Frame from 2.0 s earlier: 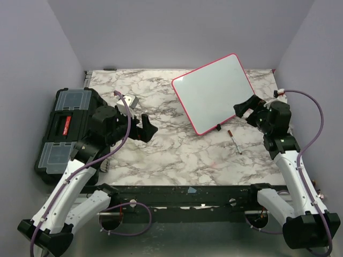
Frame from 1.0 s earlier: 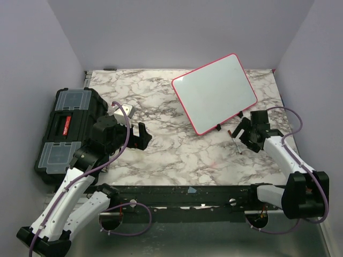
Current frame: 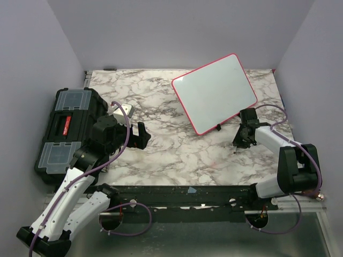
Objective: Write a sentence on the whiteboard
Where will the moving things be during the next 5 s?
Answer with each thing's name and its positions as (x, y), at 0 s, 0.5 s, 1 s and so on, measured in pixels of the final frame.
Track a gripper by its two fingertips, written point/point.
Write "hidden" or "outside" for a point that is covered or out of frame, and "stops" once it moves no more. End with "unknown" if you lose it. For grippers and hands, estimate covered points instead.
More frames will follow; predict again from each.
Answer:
white marker pen: (237, 142) (236, 142) (236, 134) (228, 121) (207, 113) (188, 118) (175, 123) stops
red marker cap: hidden hidden hidden (229, 108) (205, 100) (183, 105) (168, 111) stops
robot's left gripper: (132, 130)/(150, 135) (132, 130)/(150, 135) (132, 130)/(150, 135) (133, 131)/(151, 136) (150, 122)/(165, 128) (158, 116)/(171, 115) (159, 114)/(170, 112) (161, 113)/(169, 110) (165, 113)/(171, 111) (166, 112)/(171, 110) (169, 112)/(170, 111)
robot's right gripper: (235, 144)/(238, 146) (235, 145)/(235, 145) (236, 138)/(236, 139) (228, 125)/(228, 125) (208, 119)/(209, 119) (190, 123)/(191, 123) (177, 126)/(177, 126) stops

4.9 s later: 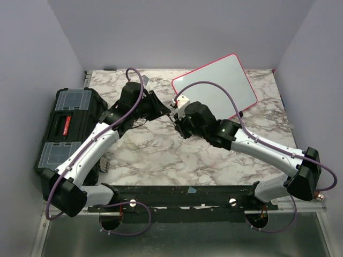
white marker pen: (174, 124) (173, 125) (170, 120) (172, 117) (172, 108) (173, 105) (175, 105) stops
red marker cap: (167, 113) (165, 114) (162, 111) (160, 108) (159, 102) (160, 100) (163, 100) stops
robot's left gripper: (168, 112)/(170, 111) (167, 114)/(168, 113) (164, 109)/(165, 109) (160, 103)/(160, 103) (160, 97)/(160, 97) (161, 96)/(161, 95) (164, 95)/(165, 94) (165, 95)/(166, 95) stops
robot's right gripper: (176, 127)/(176, 126) (173, 129)/(182, 123) (174, 125)/(190, 117) (185, 115)/(189, 112) (181, 111)/(178, 108) (179, 107)/(177, 104) (176, 106)/(175, 105) stops

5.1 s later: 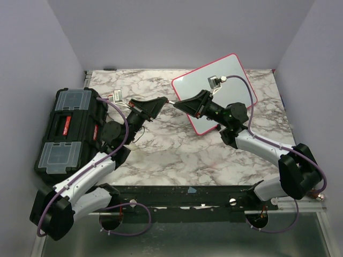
white marker pen: (175, 104) (175, 104) (175, 107) (175, 112) (175, 115) (177, 113) (182, 101) (191, 91) (195, 89) (204, 83) (223, 62)
red marker cap: (164, 101) (163, 101) (163, 103) (163, 108) (156, 112) (139, 111) hidden hidden (145, 155) stops
robot's left gripper: (166, 97)/(166, 97) (165, 98)/(165, 98) (164, 100)/(165, 100) (164, 104)/(164, 104) (160, 109)/(161, 109) (132, 105)/(133, 105) (140, 129)/(141, 129) (144, 152)/(145, 152) (143, 153)/(152, 150) (148, 141)/(159, 139) (184, 131)/(194, 130)
robot's right gripper: (174, 104)/(174, 104) (174, 104)/(174, 104) (174, 108)/(174, 107) (174, 110)/(174, 110) (173, 115)/(173, 115) (177, 114)/(177, 114) (182, 98)/(183, 98) (191, 90)/(191, 89) (194, 89)/(195, 89) (203, 83)/(204, 83) (223, 61)/(225, 61)

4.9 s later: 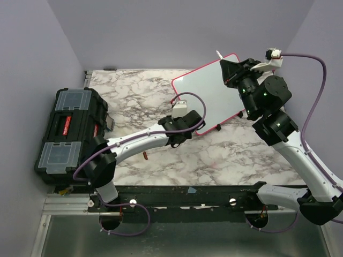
white marker pen: (223, 60) (225, 66) (229, 69) (228, 72) (224, 75) (223, 77) (224, 76) (239, 75) (251, 69) (257, 71) (257, 73)
robot's left gripper: (174, 133)/(184, 132) (214, 127)/(222, 127) (219, 126)/(226, 125) (218, 126)/(224, 126) (215, 128)/(221, 127) (201, 134)/(205, 133) (187, 138)/(196, 137) (173, 131)/(188, 133) (167, 110)/(182, 113) (170, 107)/(182, 110) (177, 104)/(186, 106)
robot's right gripper: (222, 60)/(224, 60) (226, 64)/(227, 64) (229, 68)/(230, 68) (228, 72)/(229, 72) (223, 76)/(224, 76) (222, 77)/(223, 77) (218, 75)/(219, 76) (232, 66)/(233, 67) (248, 68)/(249, 69) (253, 70)/(253, 71) (256, 70)/(257, 71)

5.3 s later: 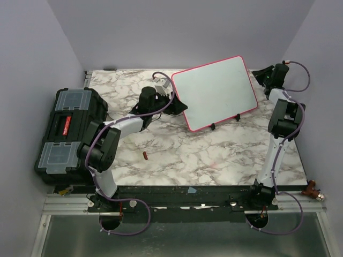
white marker pen: (257, 74) (254, 82) (255, 86) (256, 91) (257, 97) (258, 105) (259, 112) (260, 114) (259, 113) (254, 110) (244, 106)
red-framed whiteboard: (215, 92) (215, 92) (214, 93) (213, 95) (213, 99) (212, 106) (212, 113) stops
robot's left gripper: (178, 104)/(187, 106) (181, 108)/(186, 109) (181, 110)/(184, 110) (180, 111)/(182, 112) (176, 115)/(179, 115) (173, 121)/(176, 122) (173, 132)/(176, 132) (176, 134)/(179, 135) (177, 138)/(182, 140) (170, 136)/(180, 141) (161, 100)/(174, 106)
robot's right gripper: (252, 73)/(253, 74) (246, 79)/(247, 80) (250, 86)/(250, 87) (251, 89)/(252, 90) (252, 96)/(252, 97) (253, 104)/(253, 105) (255, 111)/(256, 112) (256, 113)/(257, 114) (254, 112)/(254, 113) (257, 108)/(258, 108) (249, 101)/(249, 102)

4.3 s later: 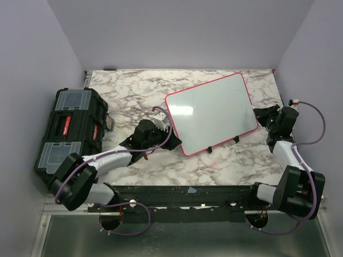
white marker pen: (258, 112) (248, 108) (238, 104) (229, 110) (226, 113) (224, 113) (224, 112) stops
robot's left gripper: (174, 137)/(182, 141) (167, 116)/(179, 123) (165, 88)/(178, 94) (164, 71)/(176, 77) (169, 75)/(177, 80) (174, 81)/(180, 84) (178, 84)/(182, 87) (179, 92)/(182, 93) (181, 92)/(183, 93) (183, 95)/(184, 95) (183, 96)/(183, 96)
robot's right gripper: (256, 110)/(256, 110) (256, 102)/(256, 103) (237, 101)/(238, 102) (227, 107)/(227, 107) (226, 110)/(227, 110) (223, 111)/(224, 112) (223, 112)/(223, 112) stops

